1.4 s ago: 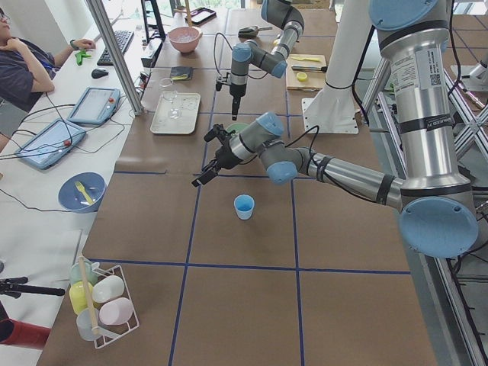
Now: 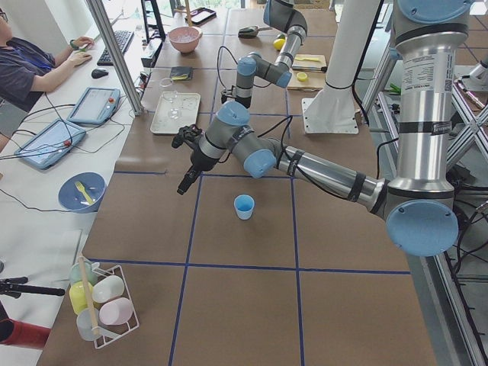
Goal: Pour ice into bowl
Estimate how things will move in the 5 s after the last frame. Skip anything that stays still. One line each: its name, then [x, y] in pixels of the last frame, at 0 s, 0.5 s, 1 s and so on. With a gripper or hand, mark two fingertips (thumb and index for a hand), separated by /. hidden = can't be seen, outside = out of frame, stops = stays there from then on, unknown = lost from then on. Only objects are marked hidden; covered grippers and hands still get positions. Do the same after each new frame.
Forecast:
green bowl: hidden hidden [230, 69] [234, 62] [240, 51] stops
green-handled grabber tool: [84, 50] [73, 43] [63, 36] [57, 34] [55, 36] [45, 29] [41, 24] [45, 21] [49, 18] stops
left gripper: [178, 191]/[182, 194] [182, 209]/[187, 211] [186, 227]/[192, 229] [189, 238]/[196, 240] [191, 243]/[198, 245] [191, 243]/[198, 245] [191, 243]/[198, 245] [191, 244]/[198, 245] [191, 244]/[197, 246] [191, 246]/[198, 248] [192, 249]/[199, 251]
right gripper: [241, 125]/[242, 123] [237, 100]/[237, 98] [232, 76]/[233, 74] [234, 57]/[234, 55] [240, 46]/[240, 44] [242, 45]/[243, 43] [242, 41]/[243, 38] [241, 33]/[242, 31] [239, 25]/[240, 23] outside outside
hand on the left: [82, 53]/[91, 55] [76, 49]/[84, 51] [69, 46]/[77, 46] [65, 45]/[73, 45] [62, 46]/[69, 46] [45, 33]/[52, 33] [35, 26]/[42, 25] [34, 23]/[40, 22] [34, 21]/[37, 18] [39, 25]/[44, 23] [43, 28]/[49, 26]
hand on the right: [85, 47]/[94, 44] [80, 38]/[89, 35] [76, 30]/[84, 26] [65, 24]/[69, 19] [50, 22]/[46, 15] [43, 22]/[38, 17] [42, 22]/[37, 17] [47, 22]/[43, 16] [53, 21]/[50, 15] stops

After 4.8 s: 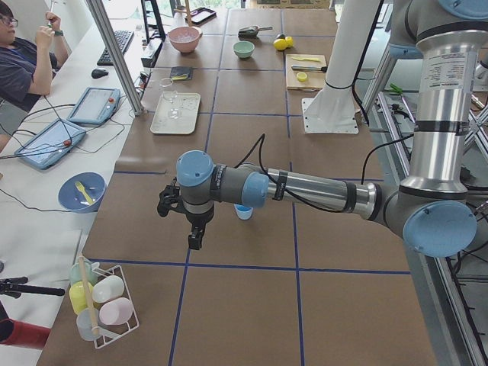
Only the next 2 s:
left gripper: [191, 248]/[198, 249] [193, 251]/[200, 253] [196, 259]/[203, 260] [199, 267]/[206, 268] [201, 270]/[208, 271]

